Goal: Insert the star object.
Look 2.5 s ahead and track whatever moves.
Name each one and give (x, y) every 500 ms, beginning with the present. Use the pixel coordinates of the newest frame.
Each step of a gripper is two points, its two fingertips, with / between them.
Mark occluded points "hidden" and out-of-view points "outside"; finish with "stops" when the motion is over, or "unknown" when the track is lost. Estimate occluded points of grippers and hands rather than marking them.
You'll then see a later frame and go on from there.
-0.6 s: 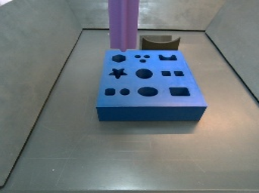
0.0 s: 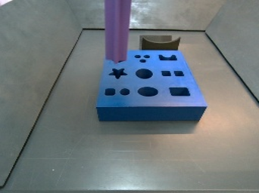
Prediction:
purple star peg: (117, 23) (115, 37) (118, 41) (122, 43) (118, 47) (117, 50)
robot gripper: outside (106, 7)/(126, 8) (109, 13)/(128, 15) (113, 15)/(132, 17) (110, 21)/(129, 22) (108, 24)/(127, 25)

